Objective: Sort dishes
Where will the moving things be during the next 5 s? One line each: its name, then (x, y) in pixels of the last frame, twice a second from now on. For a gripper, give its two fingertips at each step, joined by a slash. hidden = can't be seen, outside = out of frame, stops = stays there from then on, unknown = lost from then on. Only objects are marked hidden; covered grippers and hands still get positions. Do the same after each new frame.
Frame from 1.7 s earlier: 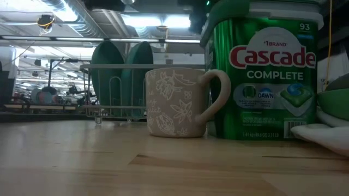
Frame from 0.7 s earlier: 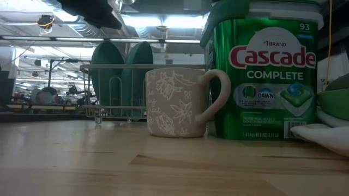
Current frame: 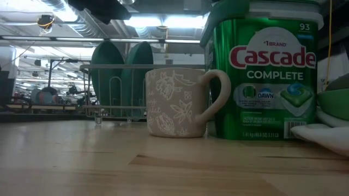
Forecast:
gray plate: (342, 84) (342, 84) (342, 84) (342, 84) (342, 84) (342, 84) (342, 87) (343, 85) (340, 66) (335, 43) (331, 20)
green Cascade tub: (262, 68) (262, 68) (262, 68) (262, 68) (262, 68) (262, 68) (262, 68) (261, 68) (258, 69) (255, 70) (252, 72)
robot's left gripper: (128, 16)/(124, 12) (128, 15)/(123, 12) (127, 17)/(122, 14) (127, 17)/(122, 15) (126, 18)/(121, 16) (125, 21)/(120, 19) (125, 21)/(120, 19) (125, 21)/(120, 19) (125, 21)/(120, 18) (125, 20)/(120, 18) (123, 19)/(118, 16)

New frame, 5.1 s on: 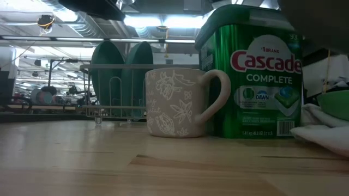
gray plate: (330, 15) (275, 9) (220, 7) (174, 5) (173, 3) (177, 6) (189, 17) (197, 28) (185, 35) (194, 45) (210, 40)
robot's left gripper: (122, 18)/(116, 15) (115, 10)/(108, 7) outside outside outside outside outside (109, 7)/(105, 0) (116, 13)/(112, 6) (122, 17)/(119, 12) (131, 28)/(130, 24)
robot's right gripper: outside outside outside outside outside outside outside outside outside (215, 4)/(215, 4) outside

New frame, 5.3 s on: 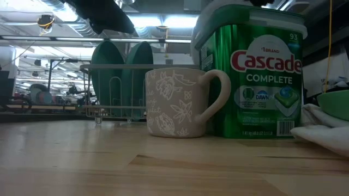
gray plate: (219, 37) (232, 39) (226, 46) (209, 52) (191, 58) (174, 64) (173, 69) (172, 73) (170, 75) (165, 75) (165, 75)
robot's left gripper: (132, 30)/(132, 26) (136, 34)/(136, 31) stops
robot's right gripper: outside outside outside outside (182, 9)/(182, 9) (179, 16)/(179, 16) (175, 25)/(175, 25) (176, 33)/(177, 33) (173, 37)/(175, 43) (168, 28)/(170, 34) (165, 26)/(167, 32)

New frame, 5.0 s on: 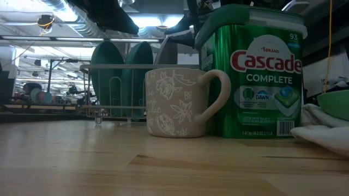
gray plate: (165, 75) (165, 75) (167, 75) (169, 75) (170, 75) (171, 75) (171, 75) (171, 75) (166, 75) (156, 75) (153, 75)
robot's right gripper: (165, 26)/(167, 32) (166, 28)/(169, 34) (166, 29)/(168, 34) (172, 34)/(174, 39) (176, 33)/(177, 39) (186, 27)/(187, 33) (200, 7)/(201, 14) (196, 38)/(199, 42) (176, 39)/(179, 43) (158, 39)/(161, 43) (158, 39)/(161, 43)

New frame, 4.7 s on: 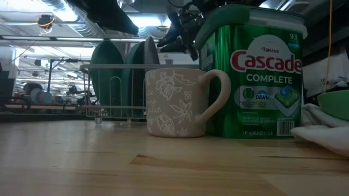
teal plate: (137, 79) (137, 79) (137, 79) (136, 79) (131, 80) stops
robot's left gripper: (137, 32)/(137, 30) (139, 40)/(140, 40) (144, 39)/(145, 39) (143, 43)/(144, 43) (135, 43)/(136, 44) (131, 43)/(132, 43) (133, 23)/(134, 23) (126, 3)/(125, 1) outside (112, 0)/outside (106, 2)/outside
robot's right gripper: (159, 40)/(161, 44) (158, 39)/(161, 43) (157, 36)/(160, 40) (157, 35)/(160, 39) (157, 35)/(160, 39) (157, 35)/(160, 39) (169, 17)/(171, 20) outside outside outside outside

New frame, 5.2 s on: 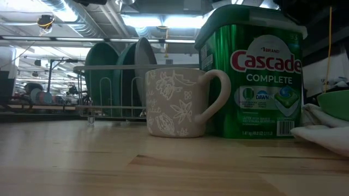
light green plate: (344, 105) (344, 109) (344, 109) (345, 100) (343, 49) (333, 12) (285, 4) (206, 4) (174, 14) (168, 34) (159, 52)
green Cascade tub: (251, 72) (251, 72) (251, 72) (251, 72) (251, 72) (251, 72) (243, 76) (231, 81) stops
robot's left gripper: (105, 2)/outside (103, 3)/outside (103, 3)/outside (103, 2)/outside (103, 2)/outside (102, 1)/outside outside outside stops
robot's right gripper: outside outside outside outside outside outside outside outside outside outside (158, 9)/(158, 9)

